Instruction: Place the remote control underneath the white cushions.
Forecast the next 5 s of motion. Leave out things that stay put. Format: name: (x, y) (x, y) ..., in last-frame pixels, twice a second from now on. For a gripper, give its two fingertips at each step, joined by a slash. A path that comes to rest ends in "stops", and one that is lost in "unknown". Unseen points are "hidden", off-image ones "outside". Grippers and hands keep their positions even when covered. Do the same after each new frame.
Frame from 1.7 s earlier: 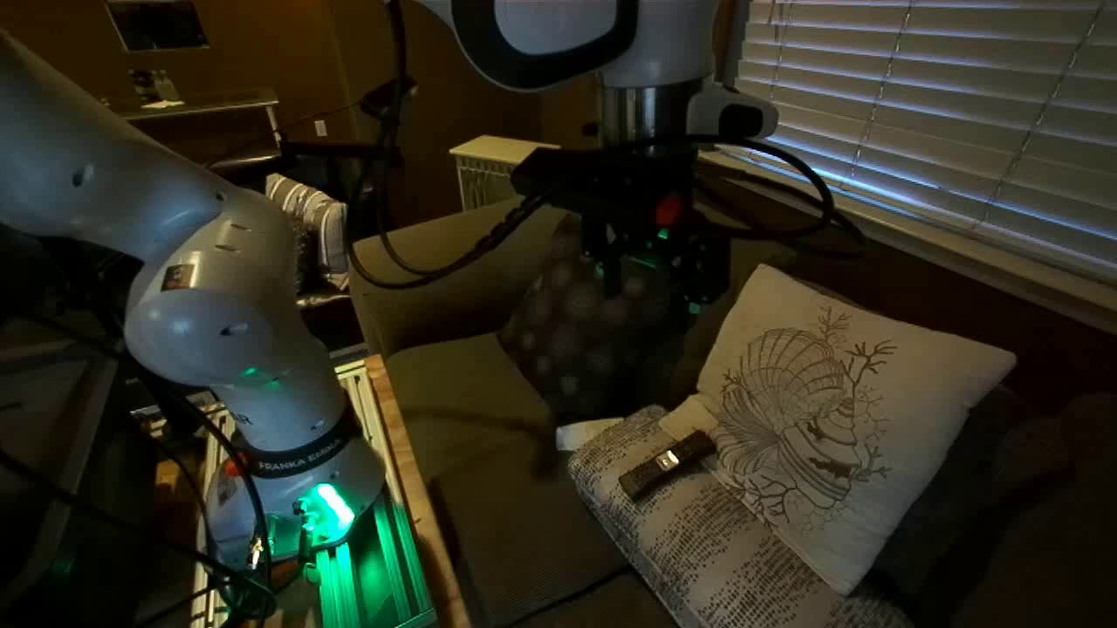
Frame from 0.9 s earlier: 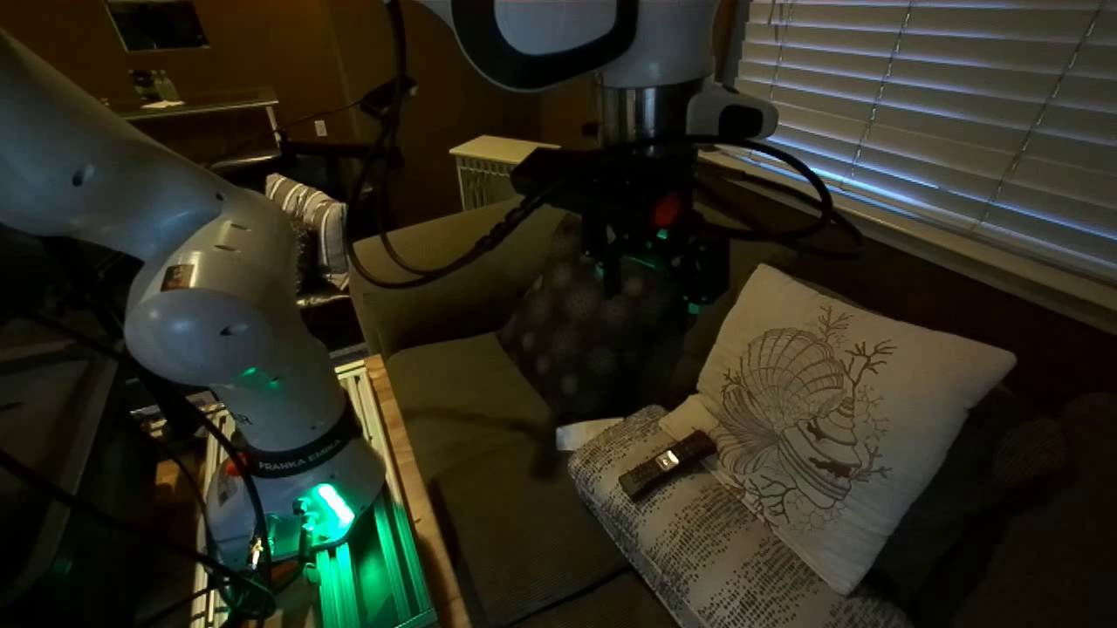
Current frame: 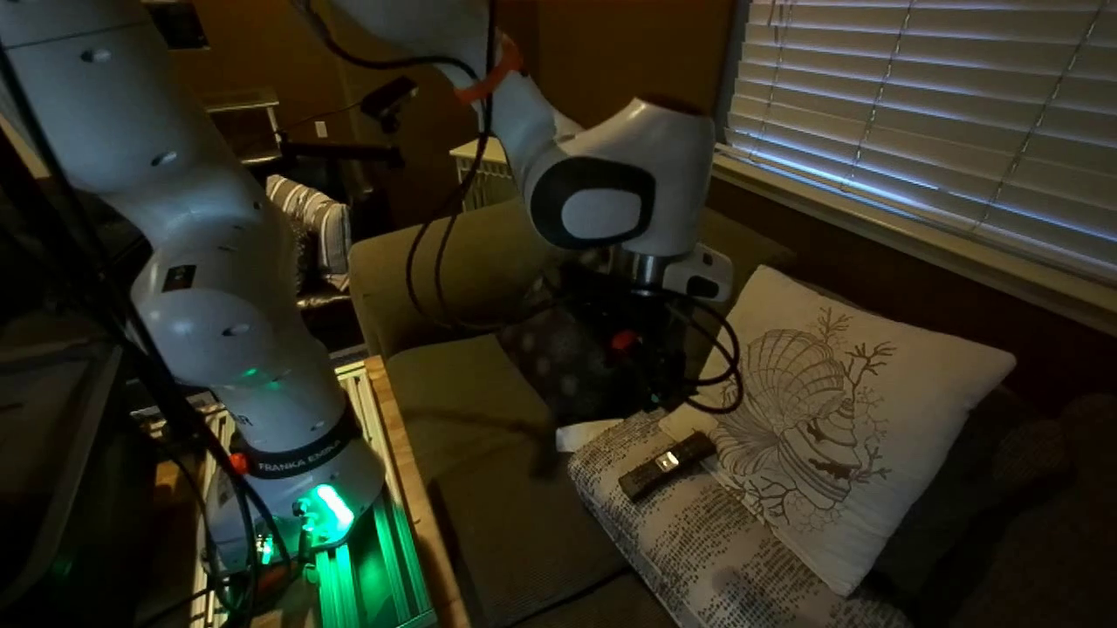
gripper: (651, 407)/(614, 367) (684, 429)/(648, 391) (688, 435)/(655, 398) (680, 435)/(648, 398) (663, 457)/(633, 419) (669, 473)/(636, 439) (680, 475)/(647, 443) (682, 476)/(653, 447) stops

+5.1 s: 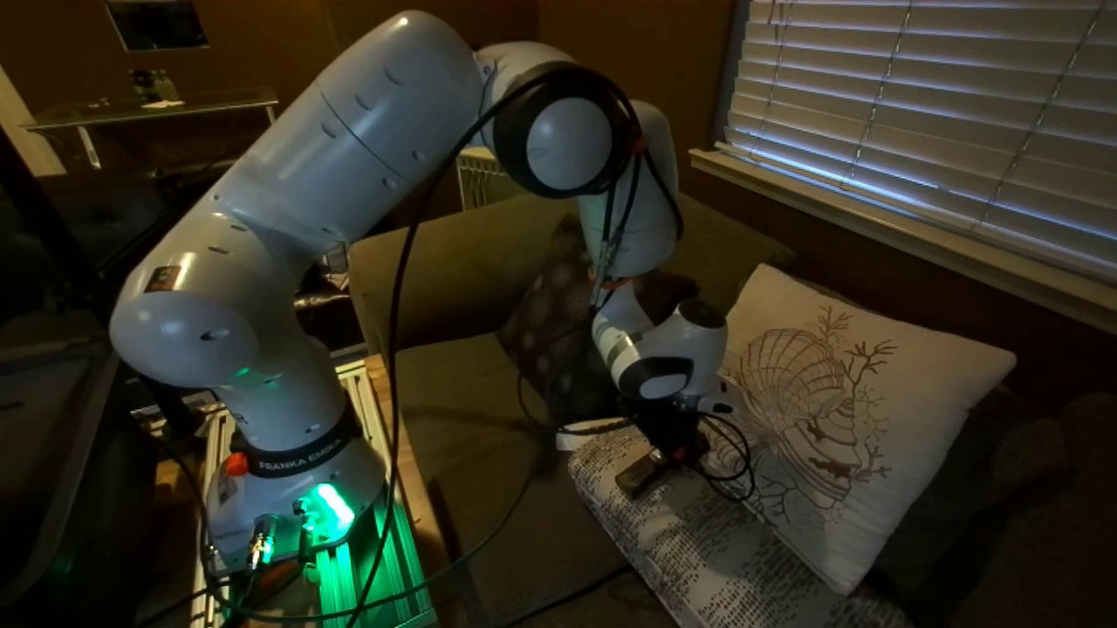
black remote control: (661, 462) (638, 453) (608, 470) (586, 499) (566, 526) (557, 534) (557, 539) (556, 564) (576, 577) (595, 586) (609, 590)
gripper: (678, 467)/(660, 449) (656, 461)/(640, 441) (623, 484)/(610, 459) (601, 521)/(593, 494) (577, 551)/(573, 521) (573, 555)/(569, 525) (569, 561)/(565, 531) (570, 588)/(566, 558) (595, 602)/(589, 574) (625, 603)/(615, 576) (637, 602)/(625, 576)

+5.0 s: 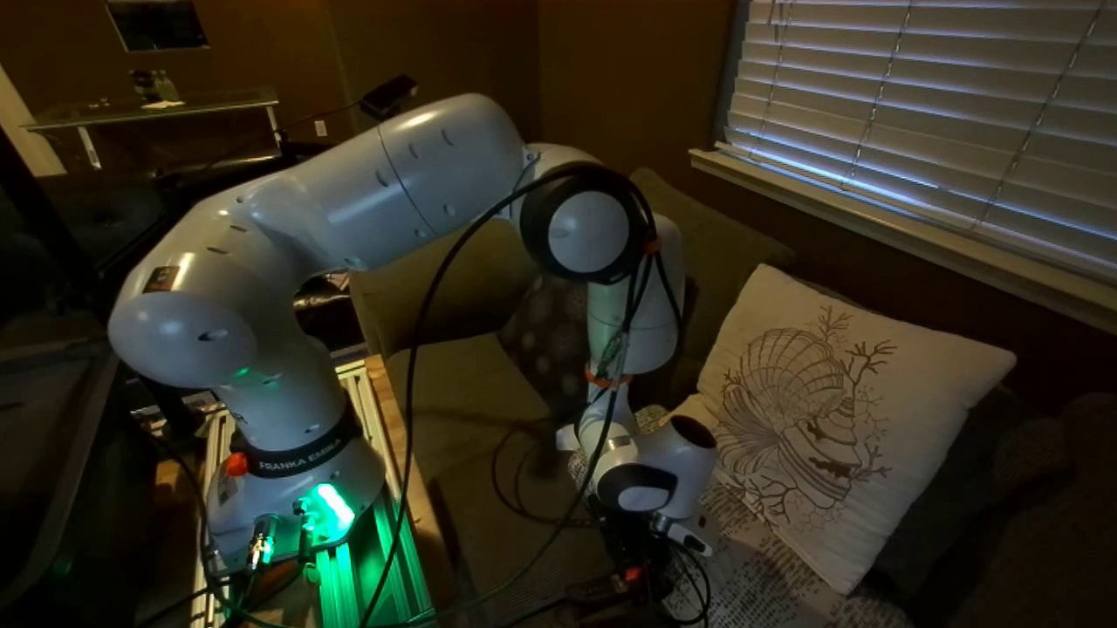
black remote control: (609, 590) (615, 590) (628, 591) (639, 591) stops
gripper: (637, 602)/(625, 576) (644, 594)/(630, 570) (656, 586)/(640, 564) (667, 579)/(650, 557) (677, 572)/(660, 551) (680, 571)/(663, 550) (695, 573)/(667, 540) (694, 577)/(662, 539) (684, 581)/(653, 540) (668, 581)/(639, 539) (660, 588)/(631, 545)

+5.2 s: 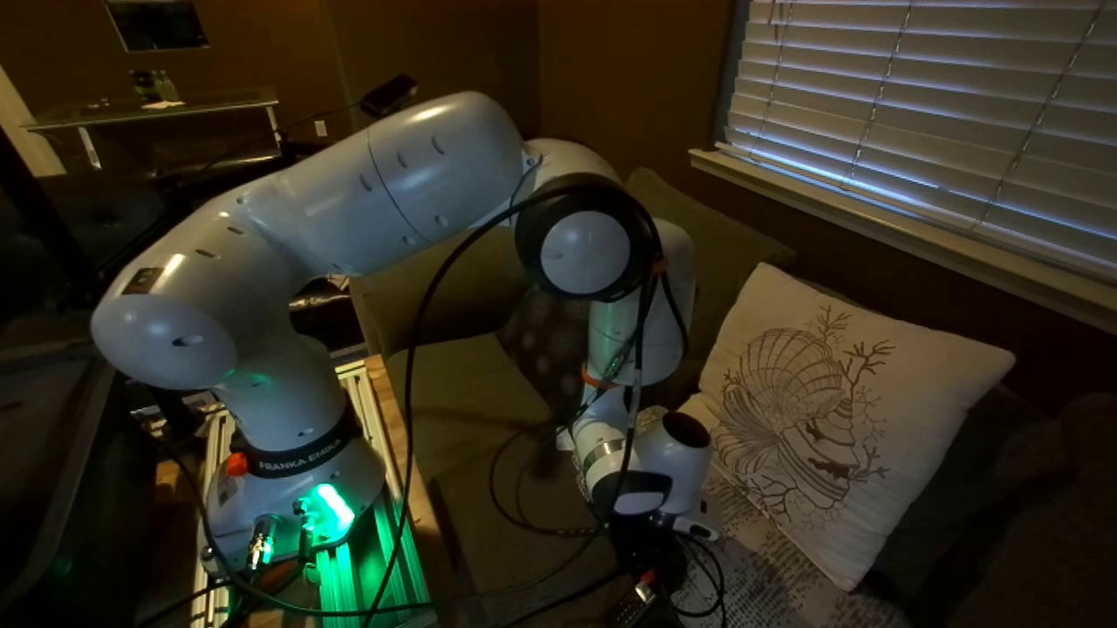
gripper: (656, 589)/(628, 546) (632, 600)/(605, 555) outside/(596, 590) outside/(604, 588) outside/(606, 588) outside/(615, 602) (657, 626)/(620, 590) (650, 626)/(614, 589) (642, 626)/(609, 590) outside/(607, 594) outside/(608, 606)

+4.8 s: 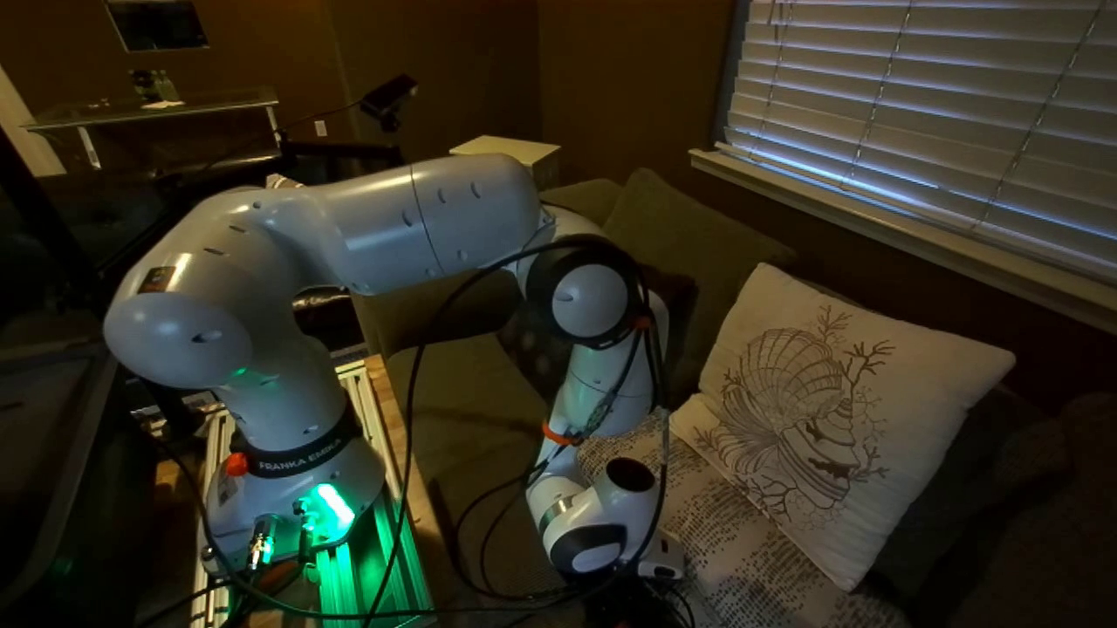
gripper: outside/(606, 599) outside/(610, 609) outside/(609, 611) (640, 624)/(619, 601) (656, 609)/(634, 587) (661, 591)/(640, 569) (662, 578)/(643, 555) (676, 565)/(653, 538) (675, 573)/(642, 535) (658, 564)/(625, 526) (656, 573)/(622, 531)

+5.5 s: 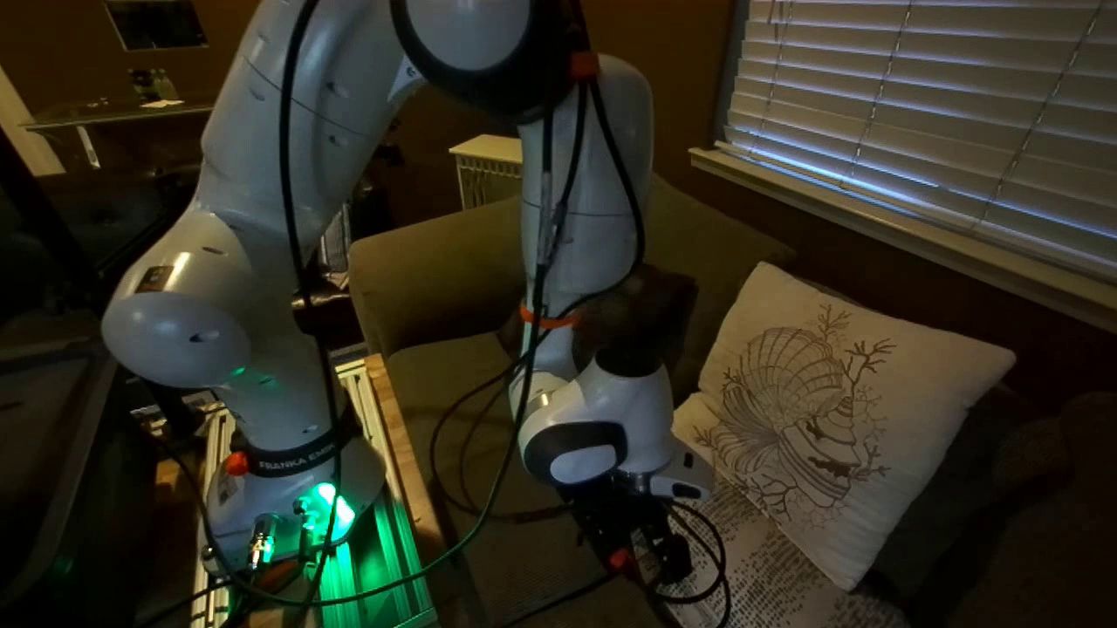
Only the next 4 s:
gripper: (669, 578)/(633, 531) (672, 553)/(636, 506) (676, 539)/(641, 490) stops

